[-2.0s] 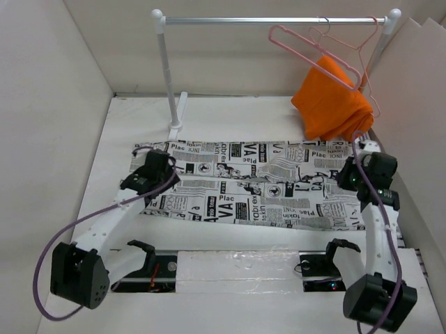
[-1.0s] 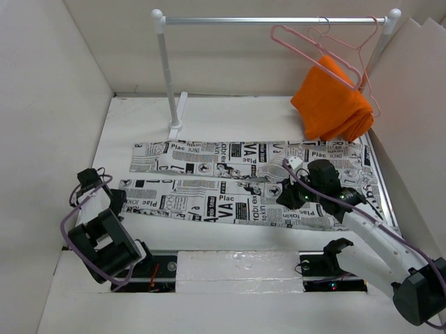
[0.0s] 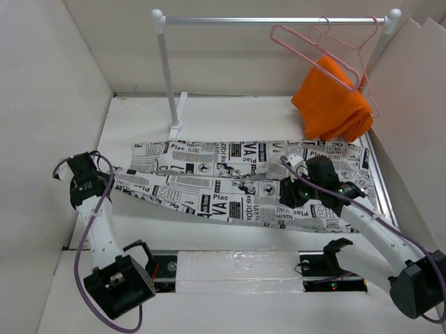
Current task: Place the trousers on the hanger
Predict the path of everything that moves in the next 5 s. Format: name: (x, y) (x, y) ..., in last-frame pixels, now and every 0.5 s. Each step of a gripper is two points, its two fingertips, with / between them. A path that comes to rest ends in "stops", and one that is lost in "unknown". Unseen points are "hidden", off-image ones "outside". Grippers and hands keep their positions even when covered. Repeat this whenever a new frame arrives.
newspaper-print trousers: (258, 184) (260, 186) (263, 186) (263, 186) (263, 186) (265, 185) (265, 175) (265, 164) (261, 160) stops
thin pink wire hanger: (350, 61) (351, 62) (351, 62) (351, 62) (351, 62) (349, 61) (348, 61) (348, 60) (346, 60) (343, 61) (341, 61)
robot's left gripper: (107, 185)/(108, 183) (126, 180)/(127, 178) (159, 171)/(161, 170) (156, 160)/(159, 159) (156, 161)/(159, 160) (147, 161)/(150, 160) (137, 160)/(139, 159) (126, 140)/(128, 138) (120, 139)/(141, 129) (118, 154)/(135, 139) (140, 155)/(150, 143)
robot's right gripper: (279, 201)/(283, 197) (295, 198)/(299, 197) (357, 210)/(357, 210) (365, 221)/(371, 229) (357, 225)/(360, 229) (376, 207)/(376, 207) (374, 163)/(374, 163) (368, 140)/(368, 140) (355, 130)/(368, 137) (358, 139)/(358, 139) (303, 154)/(310, 154)

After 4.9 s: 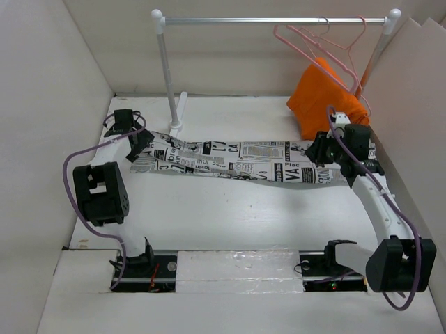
newspaper-print trousers: (261, 160) (261, 161) (261, 161) (261, 161) (260, 161) (254, 163) (247, 172) (242, 177) (242, 183) (241, 183) (238, 182)
robot's left gripper: (138, 155)/(150, 142) (142, 148)/(143, 146) (123, 163)/(141, 146) (131, 184)/(149, 167) (136, 178)/(148, 165) (132, 175)/(133, 173) (114, 196)/(124, 183) (190, 161)/(194, 159) (197, 173)/(201, 173) (208, 176)/(212, 175) (215, 183)/(218, 183)
robot's right gripper: (306, 151)/(312, 151) (301, 164)/(307, 162) (296, 167)/(302, 165) (299, 178)/(312, 177) (316, 181)/(326, 188) (327, 185)/(327, 185) (319, 190)/(331, 198) (330, 183)/(330, 183) (335, 191)/(344, 198) (348, 194)/(360, 208) (353, 192)/(353, 192)

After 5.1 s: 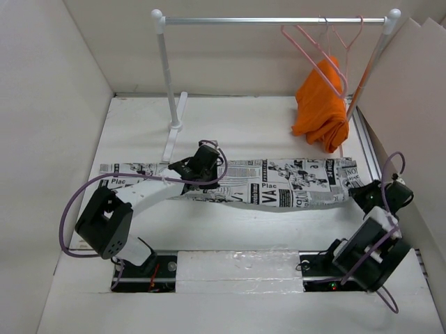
newspaper-print trousers: (237, 182) (246, 181) (263, 181) (254, 179) (229, 179) (202, 179) (199, 191) stops
robot's left gripper: (215, 184)/(218, 184) (217, 198)/(219, 198) (252, 221)/(254, 221) (274, 212)/(276, 212) (251, 203)/(254, 203) (136, 135)/(140, 130) (158, 152)/(175, 142) (145, 184)/(155, 174) (152, 159)/(156, 154) (243, 149)/(251, 150) (246, 174)/(255, 175)
robot's right gripper: (351, 189)/(351, 190) (346, 157)/(347, 157) (364, 134)/(365, 134) (326, 126)/(327, 125) (255, 106)/(256, 105) (157, 138)/(161, 134) (207, 185)/(207, 184) (248, 204)/(248, 204) (241, 161)/(242, 159) (338, 49)/(361, 39) (328, 79)/(340, 74)

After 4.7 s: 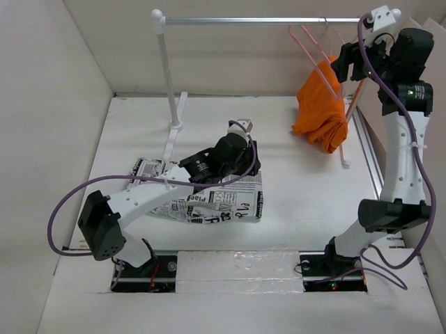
newspaper-print trousers: (197, 192) (197, 192) (197, 192) (197, 192) (196, 192) (195, 192) (197, 192) (197, 191) (197, 191) (202, 190) (211, 190)
thick pink hanger: (318, 58) (314, 51) (309, 55) (303, 82) (289, 127) (284, 141) (277, 170) (265, 183) (256, 193) (255, 193) (252, 191)
robot's left gripper: (248, 163)/(260, 165) (246, 175)/(253, 175) (244, 164)/(262, 166) (260, 120)/(279, 120) (281, 126)/(299, 124) (291, 133)/(295, 132) (275, 178)/(278, 178) (259, 202)/(261, 201) (252, 197)/(254, 196) (255, 200)/(256, 199) (254, 201)/(256, 200)
robot's right gripper: (333, 62)/(353, 54) (329, 83)/(329, 83) (332, 69)/(332, 69) (329, 101)/(329, 101) (302, 147)/(302, 147) (295, 156)/(295, 156) (289, 187)/(305, 178) (274, 195)/(274, 195) (257, 195)/(260, 193) (255, 193)/(262, 191) (256, 194)/(256, 194)

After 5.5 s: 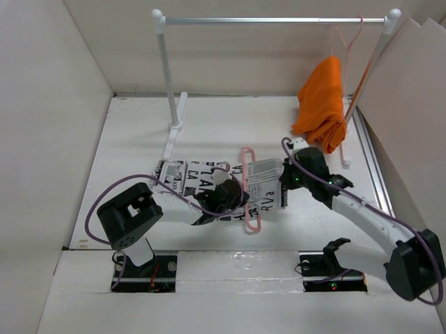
newspaper-print trousers: (220, 189) (233, 187) (238, 186) (238, 186) (242, 187) (241, 186) (241, 186) (242, 186) (244, 185) (240, 169) (236, 151)
thick pink hanger: (249, 189) (244, 188) (241, 187) (238, 186) (238, 185) (238, 178) (242, 174) (243, 175) (244, 172) (241, 153) (239, 132)
robot's left gripper: (246, 195)/(248, 195) (238, 195)/(240, 194) (236, 190)/(238, 190) (232, 190)/(235, 189) (232, 189)/(235, 189) (237, 178)/(239, 177) (241, 172)/(243, 171) (242, 174)/(244, 173) (243, 172)/(245, 171) (236, 165)/(239, 164) (238, 135)/(252, 134)
robot's right gripper: (282, 178)/(282, 178) (297, 184)/(310, 183) (296, 200)/(299, 200) (302, 195)/(302, 195) (305, 197)/(309, 197) (270, 184)/(281, 179) (231, 205)/(239, 200) (230, 202)/(240, 197) (224, 200)/(235, 195) (228, 195)/(229, 194) (227, 178)/(228, 178)

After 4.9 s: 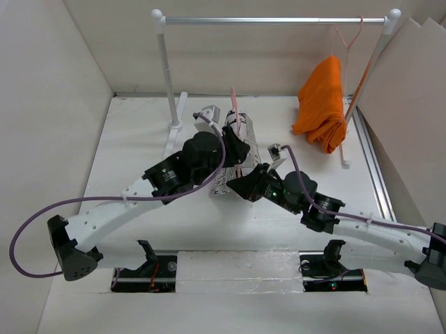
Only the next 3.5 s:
newspaper-print trousers: (236, 153) (238, 145) (286, 76) (281, 73) (284, 80) (290, 89) (287, 83) (290, 86)
thick pink hanger: (237, 134) (248, 127) (298, 54) (297, 51) (298, 53) (301, 56) stops
robot's left gripper: (237, 147)/(249, 145) (225, 102)/(241, 102) (224, 141)/(240, 141) (223, 155)/(237, 154) (224, 156)/(241, 155) (216, 147)/(236, 144) (216, 157)/(236, 155) (200, 193)/(218, 192)
robot's right gripper: (227, 181)/(228, 181) (238, 156)/(239, 156) (279, 86)/(281, 87) (287, 72)/(288, 73) (285, 78)/(292, 80) (312, 79)/(333, 80) (326, 147)/(353, 145) (315, 190)/(339, 189)

